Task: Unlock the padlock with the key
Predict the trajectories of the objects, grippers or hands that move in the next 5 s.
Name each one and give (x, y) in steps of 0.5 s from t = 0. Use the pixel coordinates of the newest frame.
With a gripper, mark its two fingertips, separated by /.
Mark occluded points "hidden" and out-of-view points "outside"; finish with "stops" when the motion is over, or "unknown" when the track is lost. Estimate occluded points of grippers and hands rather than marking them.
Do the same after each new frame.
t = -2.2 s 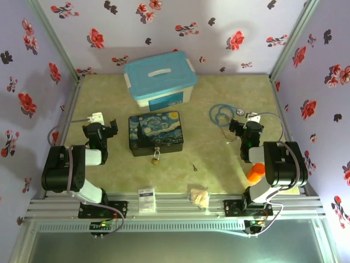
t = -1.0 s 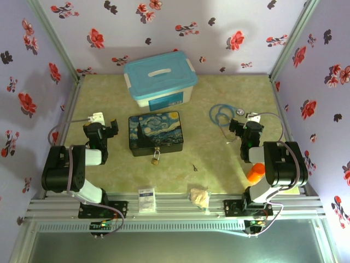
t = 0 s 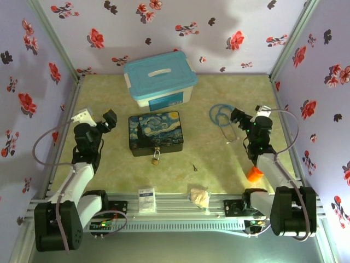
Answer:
small key: (195, 168) (195, 168) hidden hidden hidden hidden hidden hidden hidden (162, 142) (162, 142)
robot's left gripper: (93, 117)/(110, 110) (123, 134)/(139, 131) (144, 150)/(159, 153) (150, 156)/(165, 159) (153, 155)/(167, 158) (154, 153)/(168, 156) (165, 149)/(175, 148) (169, 144)/(176, 137) (168, 145)/(168, 132) (166, 143)/(164, 131) (160, 142)/(158, 131)
robot's right gripper: (238, 109)/(255, 116) (198, 132)/(213, 131) (191, 163)/(204, 159) (195, 169)/(204, 166) (195, 168)/(199, 166) (193, 167)/(193, 167) (196, 161)/(196, 161) (188, 146)/(188, 146) (167, 136)/(167, 136) (160, 142)/(160, 142) (165, 143)/(165, 143)

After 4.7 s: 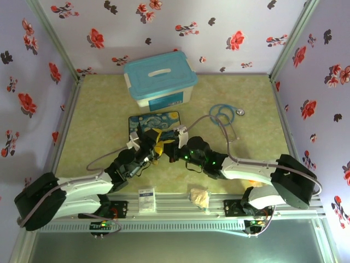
small key: (162, 142) (162, 142) (163, 141) (165, 133) (171, 135) (174, 134) (177, 135) (180, 136) (182, 138) (179, 144) (179, 144)
robot's left gripper: (163, 141)/(161, 131) (161, 143)/(161, 134) (160, 140)/(160, 140) (161, 129)/(161, 129) (171, 130)/(171, 130) (175, 129)/(175, 129) (176, 129)/(176, 129) (160, 124)/(169, 127) (150, 152)/(160, 153) (146, 164)/(154, 164) (148, 160)/(157, 161)
robot's right gripper: (163, 144)/(163, 144) (164, 143)/(164, 143) (164, 143)/(164, 143) (171, 136)/(184, 131) (173, 139)/(177, 133) (173, 139)/(174, 135) (172, 138)/(172, 138) (179, 138)/(179, 138) (185, 141)/(185, 141) (182, 147)/(182, 147) (182, 147)/(182, 147)

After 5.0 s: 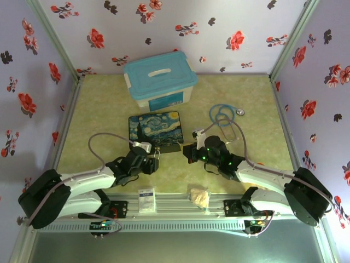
brass padlock: (155, 158) (156, 158) (156, 158) (158, 156) (159, 155) (161, 152) stops
small key: (179, 144) (180, 145) (181, 147) (179, 156) (177, 161) (171, 163) (168, 162) (167, 160) stops
robot's left gripper: (148, 160)/(157, 162) (152, 158)/(159, 160) (157, 159)/(159, 159) (159, 156)/(161, 156) (161, 158)/(162, 157) (165, 153)/(166, 153) stops
robot's right gripper: (182, 147)/(182, 147) (184, 148)/(184, 148) (185, 150)/(185, 150) (180, 159)/(180, 159) (180, 164)/(180, 164) (173, 166)/(173, 166) (170, 165)/(170, 165) (170, 163)/(170, 163) (171, 162)/(171, 162) (171, 162)/(171, 162) (171, 159)/(171, 159)

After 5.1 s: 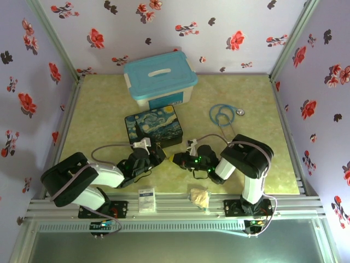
small key: (168, 158) (167, 159) (172, 159) (173, 159) (170, 154) (168, 144) (168, 141) (167, 140) (165, 138) (171, 145) (171, 149)
robot's left gripper: (164, 153)/(166, 152) (165, 151)/(166, 150) (165, 152)/(166, 151) (165, 152)/(169, 151) (157, 148)/(164, 145) (161, 141)/(165, 140) (165, 138)/(167, 137) (166, 137)/(166, 137) (163, 135)/(163, 135) (170, 138)/(170, 138) (171, 145)/(171, 145)
robot's right gripper: (170, 159)/(170, 159) (170, 158)/(170, 158) (176, 159)/(176, 159) (175, 158)/(175, 158) (173, 155)/(173, 155) (170, 144)/(170, 144) (171, 142)/(171, 142) (169, 141)/(169, 141) (177, 140)/(183, 138) (177, 154)/(181, 146) (171, 154)/(173, 149)

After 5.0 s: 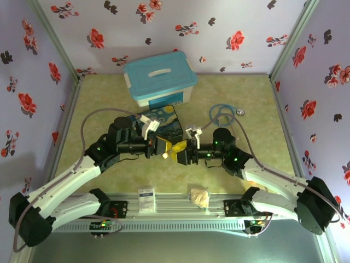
small key: (171, 149) (171, 148) (173, 147) (177, 146) (180, 149) (182, 152) (180, 156) (176, 161) (174, 162) (173, 161) (174, 159)
robot's left gripper: (171, 145)/(171, 145) (171, 145)/(171, 145) (166, 140)/(174, 145) (153, 153)/(166, 149) (154, 156)/(165, 152) (161, 151)/(168, 149) (167, 151)/(169, 150) (169, 154)/(170, 153) stops
robot's right gripper: (171, 154)/(173, 149) (169, 151)/(169, 150) (169, 151)/(169, 151) (179, 148)/(179, 148) (183, 152)/(183, 152) (185, 154)/(185, 154) (183, 158)/(183, 158) (178, 165)/(178, 165) (178, 162)/(178, 162) (177, 164)/(177, 164) (177, 160)/(177, 160)

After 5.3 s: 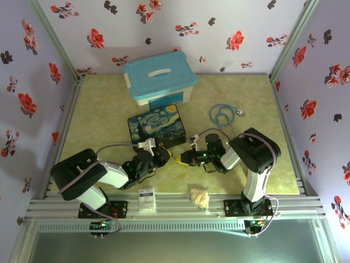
Starry Night tin box: (157, 129) (157, 127) (156, 125) (158, 124) (158, 122) (159, 121) (159, 121) (164, 120) (163, 119) (164, 123) (166, 127)
brass padlock: (167, 151) (167, 150) (166, 148) (168, 147) (167, 143) (168, 141) (168, 139) (171, 140) (170, 140) (171, 144) (172, 148)
small key: (174, 158) (174, 156) (173, 154) (174, 153) (173, 149) (174, 147) (174, 145) (177, 145) (176, 145) (181, 160) (186, 176)
robot's left gripper: (169, 152)/(170, 152) (169, 150)/(170, 149) (170, 149)/(170, 148) (171, 148)/(172, 147) (171, 144)/(172, 143) (171, 142)/(172, 141) (171, 140)/(172, 140) (174, 142)/(175, 141) (174, 143)/(174, 142) (174, 141)/(174, 140) (174, 148)/(175, 147)
robot's right gripper: (177, 160)/(177, 160) (175, 158)/(175, 158) (176, 156)/(176, 156) (177, 156)/(177, 156) (176, 150)/(176, 150) (175, 148)/(175, 148) (175, 147)/(176, 147) (179, 145)/(179, 145) (179, 145)/(179, 145) (178, 141)/(180, 144) (180, 144)/(182, 146)

